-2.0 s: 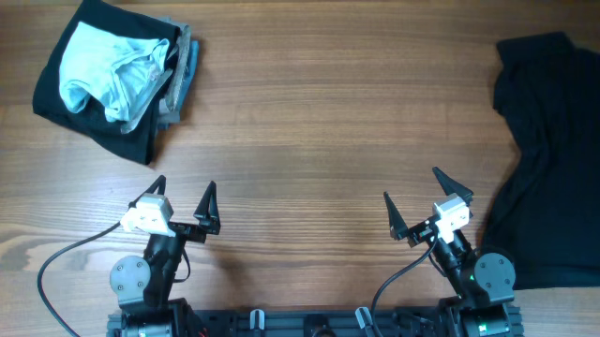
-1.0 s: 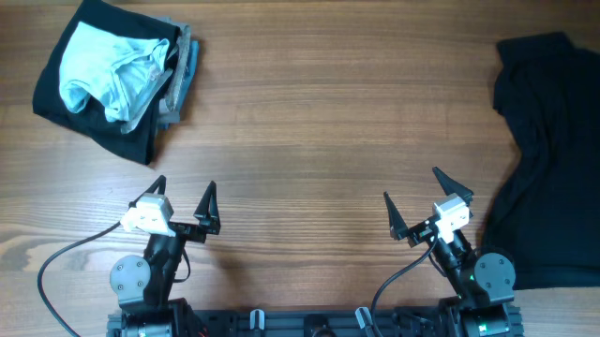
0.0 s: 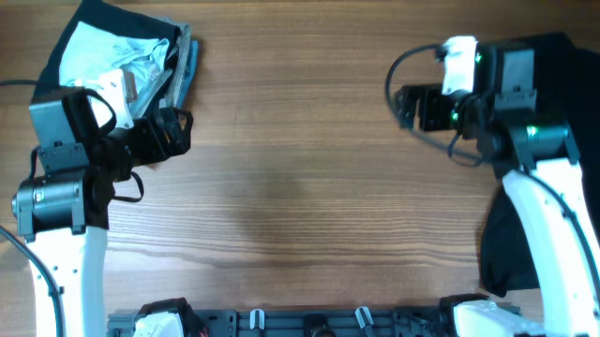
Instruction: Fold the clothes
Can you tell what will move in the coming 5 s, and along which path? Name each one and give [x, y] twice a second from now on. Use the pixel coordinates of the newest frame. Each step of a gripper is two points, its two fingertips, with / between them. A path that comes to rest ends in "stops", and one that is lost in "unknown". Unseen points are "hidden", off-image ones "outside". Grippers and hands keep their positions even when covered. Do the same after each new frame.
black t-shirt: [568, 173] [568, 173] [552, 166] [415, 166] [382, 167] [367, 165] [309, 157] [328, 155] [347, 155] [336, 152] [325, 149]
robot's left gripper: [143, 127]/[191, 117] [152, 131]/[198, 123] [153, 131]/[198, 123] [106, 120]/[165, 113] [248, 97]/[271, 102] [265, 123]/[265, 123] [193, 140]/[196, 139] [210, 138]/[224, 131] [272, 116]/[272, 116] [221, 105]/[221, 105] [214, 110]/[221, 109]
robot's right gripper: [398, 96]/[447, 93] [500, 89]/[532, 108] [470, 99]/[470, 100] [225, 200]/[250, 176] [424, 87]/[460, 104] [434, 105]/[474, 127] [434, 133]/[457, 145] [499, 142]/[510, 149] [438, 118]/[456, 129] [402, 188]/[411, 192] [470, 185]/[480, 192]

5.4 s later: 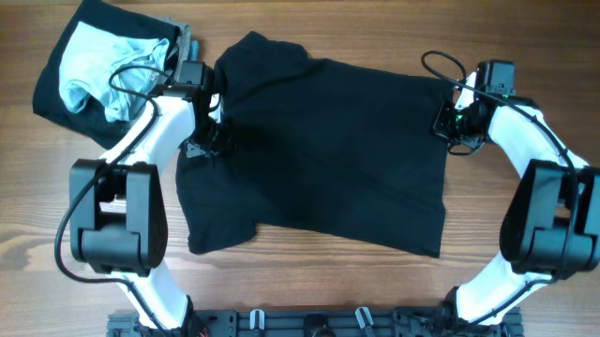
black t-shirt: [317, 146] [358, 142] [357, 142] [356, 142] [356, 142] [356, 142] [354, 139] [354, 139] [359, 127] [363, 115] [364, 112]
robot's left gripper: [222, 153]/[237, 149] [204, 147]/[240, 141] [214, 215]/[241, 208] [239, 221]/[239, 221] [237, 207]/[237, 207] [237, 206]/[237, 206] [226, 206]/[246, 195] [241, 214]/[249, 211] [240, 156]/[241, 156] [250, 130]/[250, 130] [261, 115]/[261, 115]
robot's right gripper: [435, 130]/[435, 130] [489, 115]/[494, 119] [476, 124]/[495, 141] [449, 206]/[468, 230] [451, 224]/[473, 255] [454, 250]/[455, 250] [464, 222]/[464, 222] [465, 218]/[466, 219] [466, 212]/[466, 213] [470, 175]/[470, 175] [478, 162]/[479, 163]

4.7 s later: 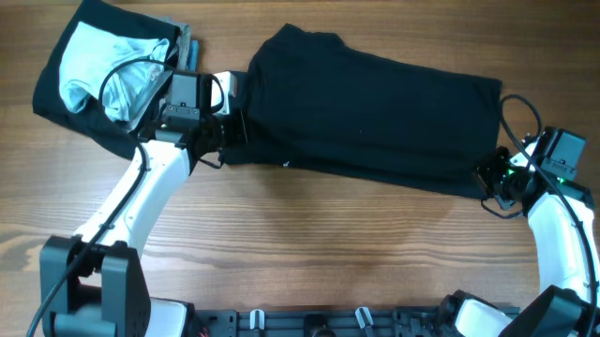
black t-shirt: [364, 112] [364, 112] [364, 112] [364, 112] [364, 112] [364, 112] [364, 112] [364, 112] [364, 112] [360, 112] [330, 120]
robot's left gripper: [250, 124]/[250, 124] [246, 117]/[274, 115] [235, 132]/[259, 130] [261, 113]/[261, 113] [267, 124]/[272, 123] [300, 104]/[300, 104] [281, 138]/[281, 138] [306, 113]/[306, 113] [293, 118]/[306, 118] [241, 143]/[242, 143] [205, 151]/[210, 149]
robot's right gripper: [475, 168]/[475, 169] [472, 148]/[487, 169] [453, 173]/[471, 193] [453, 173]/[471, 193] [453, 173]/[471, 193] [453, 173]/[471, 193] [453, 172]/[471, 192] [454, 170]/[472, 190] [453, 172]/[472, 191] [447, 182]/[462, 197] [414, 183]/[429, 193]

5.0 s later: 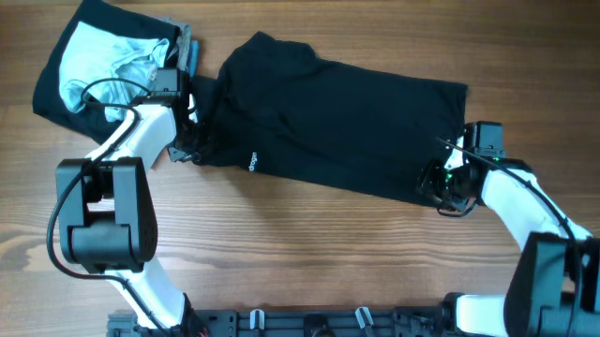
black t-shirt: [330, 120] [330, 121] [330, 122] [330, 128] [329, 140] [328, 152] [326, 164] [322, 174] [322, 174] [325, 177] [328, 181]
robot's left gripper: [205, 151]/[210, 149] [203, 151]/[212, 147] [279, 138]/[280, 139] [275, 116]/[288, 116] [185, 168]/[208, 161] [199, 187]/[199, 187] [193, 232]/[193, 232] [196, 103]/[220, 97] [247, 90]/[265, 94] [253, 98]/[253, 98] [259, 137]/[276, 139]
robot's right gripper: [414, 183]/[429, 193] [417, 140]/[434, 151] [423, 201]/[423, 201] [426, 207]/[426, 207] [420, 197]/[438, 214] [440, 201]/[454, 219] [468, 216]/[472, 220] [477, 127]/[496, 146] [473, 127]/[493, 147] stops

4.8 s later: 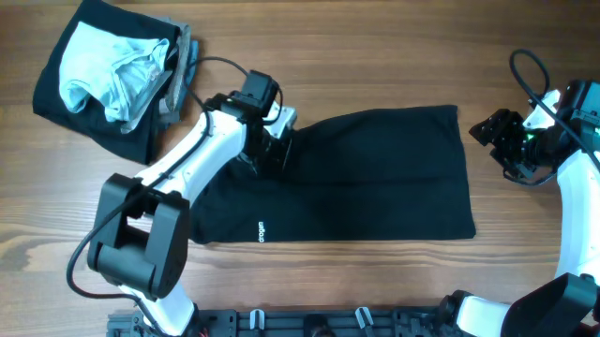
black t-shirt: [328, 182] [328, 181] [326, 177] [326, 177] [324, 175] [322, 173] [311, 163] [313, 164] [316, 165] [314, 183] [314, 189]
robot's left gripper: [280, 165]/[289, 166] [267, 137]/[283, 139] [284, 95]/[284, 95] [242, 126]/[270, 131] [252, 137]/[271, 134] [238, 86]/[238, 86] [222, 52]/[222, 52] [233, 63]/[233, 63] [226, 79]/[226, 79] [190, 154]/[190, 154] [195, 180]/[195, 180]
robot's right gripper: [471, 131]/[492, 151] [471, 131]/[492, 151] [471, 131]/[492, 151] [472, 130]/[492, 150] [472, 130]/[492, 151] [485, 105]/[507, 121] [457, 114]/[473, 122] [435, 98]/[435, 99] [457, 88]/[457, 88] [463, 136]/[463, 136] [461, 161]/[462, 161]

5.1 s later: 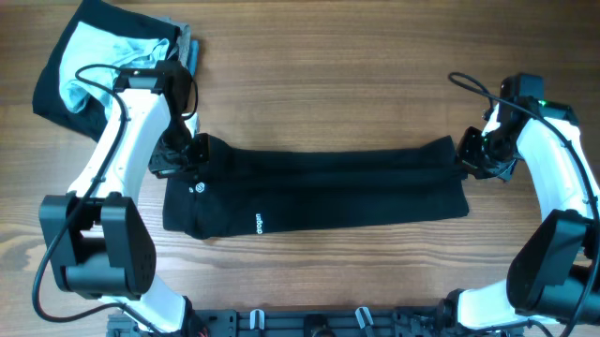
black t-shirt: [314, 189] [312, 189] [312, 189] [312, 189] [312, 189] [320, 190] [332, 192] [324, 189] [302, 183] [337, 171] [309, 174]
robot's left gripper: [195, 181]/[195, 181] [186, 196]/[210, 192] [211, 186]/[211, 186] [203, 186]/[203, 185] [203, 185]/[203, 185] [203, 183]/[203, 183] [242, 155]/[242, 155] [230, 180]/[230, 180] [208, 174]/[209, 174] [196, 164]/[198, 163] [196, 164]/[198, 164]
robot's right gripper: [464, 168]/[465, 169] [452, 158]/[482, 172] [449, 147]/[477, 161] [449, 176]/[450, 176] [440, 169]/[463, 180] [476, 187]/[478, 188] [460, 169]/[478, 182] [451, 178]/[473, 197] [408, 188]/[418, 195] [479, 154]/[479, 154] [373, 150]/[375, 150]

